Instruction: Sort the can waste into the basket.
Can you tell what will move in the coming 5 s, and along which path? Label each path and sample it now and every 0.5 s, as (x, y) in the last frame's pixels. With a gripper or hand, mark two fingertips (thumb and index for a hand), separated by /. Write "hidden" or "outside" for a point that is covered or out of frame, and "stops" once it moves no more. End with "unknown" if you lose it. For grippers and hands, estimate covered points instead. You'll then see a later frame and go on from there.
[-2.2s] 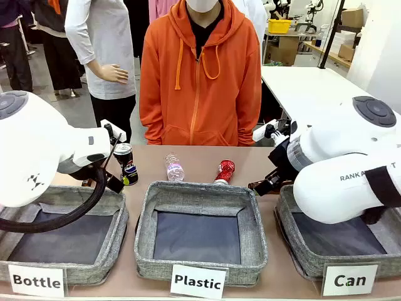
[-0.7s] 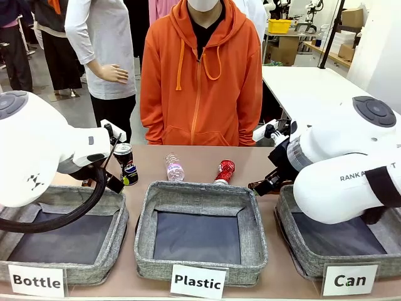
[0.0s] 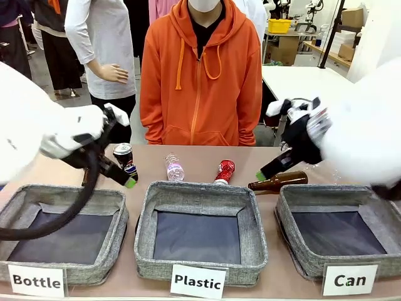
brown glass bottle: (280, 182) (280, 182) (280, 182) (280, 182) (279, 181) (278, 180) (264, 162) (226, 126) (188, 120) (127, 156) (92, 193)
hand on the left: outside outside outside outside outside outside outside (190, 125)/(185, 131) (189, 110)/(182, 126) (142, 147)/(118, 158) (111, 181)/(83, 189)
hand on the right: outside outside outside (227, 140)/(234, 146) (244, 153)/(251, 163) (260, 166)/(268, 180) (256, 157)/(263, 173) (219, 121)/(222, 138) (198, 114)/(195, 126) (197, 115)/(193, 125) (198, 119)/(195, 129)
robot's left gripper: (132, 186)/(112, 172) (47, 168)/(55, 159) outside outside outside (39, 151)/(38, 157) (87, 152)/(82, 152) (82, 149)/(79, 149) (86, 146)/(92, 138) (87, 163)/(96, 147) outside
robot's right gripper: (282, 167)/(260, 179) (348, 147)/(343, 139) outside outside outside stops

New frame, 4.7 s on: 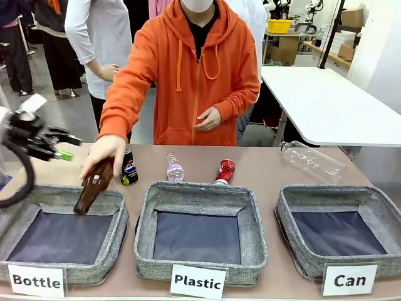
brown glass bottle: (96, 182) (89, 201) (83, 219) (80, 225) (80, 225) (80, 225) (80, 225) (80, 225) (80, 225) (90, 227) (92, 227)
large clear plastic bottle: (314, 162) (314, 162) (314, 162) (314, 162) (314, 162) (314, 162) (314, 162) (314, 162) (314, 162) (311, 159) (266, 177)
hand on the left: (117, 174)/(81, 179) (107, 185)/(84, 196) (98, 196)/(86, 214) (115, 142)/(107, 155) (169, 113)/(166, 120) (193, 109)/(192, 115) (195, 112)/(194, 118) (197, 122)/(195, 127) (194, 130)/(191, 135) (191, 132)/(187, 139) outside
hand on the right: (197, 118)/(194, 127) (199, 120)/(196, 130) (200, 122)/(197, 133) (199, 124)/(196, 136) (190, 127)/(188, 138) (186, 128)/(184, 139) (194, 128)/(192, 138) (241, 128)/(241, 140) (283, 150)/(309, 151) (289, 149)/(320, 147) (255, 158)/(277, 163)
robot's left gripper: (73, 159)/(82, 144) outside outside outside outside (63, 148)/(70, 135) (84, 153)/(90, 137) (98, 161)/(102, 145) (112, 169)/(114, 153) (126, 176)/(129, 161) (137, 169)/(138, 163)

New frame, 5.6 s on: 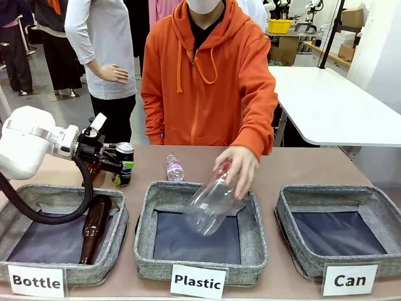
brown glass bottle: (93, 166) (93, 166) (93, 166) (93, 166) (93, 166) (93, 166) (93, 166) (93, 166) (93, 166) (93, 166) (85, 148)
black Pepsi can: (123, 164) (98, 145) (35, 131) hidden hidden (107, 122) (151, 132) (224, 149) (297, 166) (371, 183) (347, 204)
large clear plastic bottle: (213, 200) (204, 222) (202, 232) stops
hand on the right: (214, 169)/(227, 183) (209, 192)/(218, 201) (225, 159)/(228, 163) outside outside outside outside outside outside outside outside
robot's left gripper: (138, 166)/(138, 165) (128, 154)/(128, 154) (56, 119)/(56, 119) outside (1, 159)/(1, 159) (69, 137)/(69, 137) (230, 120)/(230, 120) (353, 153)/(353, 153) (400, 201)/(400, 201) (389, 203)/(388, 182) (389, 205)/(388, 184)

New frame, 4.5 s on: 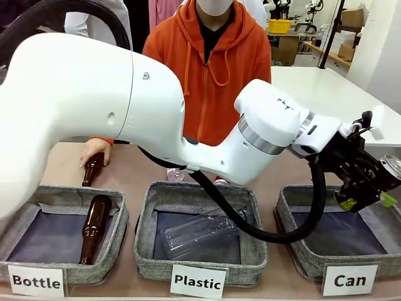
brown glass bottle: (93, 166) (85, 148) (77, 130) (67, 190) (65, 218) (69, 226) (65, 227) stops
black Pepsi can: (371, 183) (347, 204) (324, 226) stops
hand on the left: (105, 165)/(81, 166) outside outside (78, 200)/(51, 211) (77, 193)/(57, 202) (77, 180)/(68, 187) (125, 136)/(115, 139) outside outside outside (171, 138)/(169, 143)
robot's left gripper: (389, 203)/(388, 182) (389, 205)/(388, 184) (384, 207)/(383, 179) (380, 200)/(379, 173) (365, 185)/(358, 162) (301, 147)/(299, 133) (281, 155)/(282, 140) (157, 114)/(173, 112) (56, 133)/(79, 140) (39, 163)/(63, 171) (40, 156)/(64, 163)
robot's right gripper: outside outside outside outside outside outside outside outside (334, 186)/(342, 163) (324, 176)/(330, 150) (325, 181)/(331, 155)

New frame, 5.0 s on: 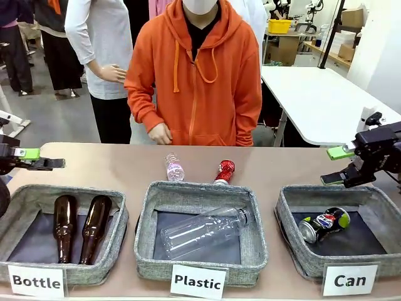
small plastic bottle with pink label: (175, 171) (175, 171) (177, 162) (184, 141) (197, 186) (195, 217) stops
hand on the left: (171, 138)/(169, 143) (184, 149)/(180, 153) (185, 158)/(179, 162) (189, 134)/(179, 137) (204, 184)/(204, 191) (202, 208)/(200, 218) (176, 149)/(173, 153) outside outside outside outside
robot's left gripper: (40, 156)/(64, 163) (40, 156)/(64, 163) (40, 156)/(64, 164) (40, 156)/(64, 164) (34, 154)/(58, 162) outside/(13, 171) (3, 161)/(27, 169) stops
robot's right gripper: (325, 181)/(331, 155) (325, 181)/(331, 155) (318, 174)/(316, 149) (314, 163)/(288, 145) (312, 167)/(284, 150) (314, 161)/(287, 143) (334, 178)/(309, 158) (273, 165)/(247, 152) (237, 171)/(209, 167) (236, 180)/(208, 182) (231, 184)/(204, 186)

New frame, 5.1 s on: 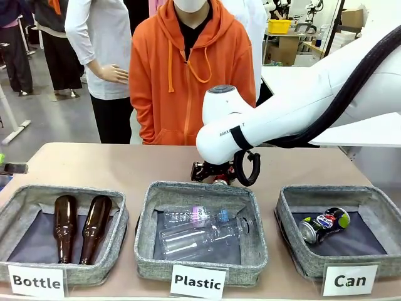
crushed red can: (224, 174) (224, 174) (219, 174) (224, 170) (229, 166) (278, 167) (346, 184) (388, 196) (386, 204) (373, 216) (360, 229)
robot's right gripper: (229, 186)/(203, 187) (225, 188)/(211, 188) (226, 188)/(211, 188) (221, 189)/(214, 189) (228, 182)/(221, 182) (259, 165)/(251, 165) (347, 203)/(345, 206) outside outside (383, 208)/(397, 226) (357, 199)/(359, 211)

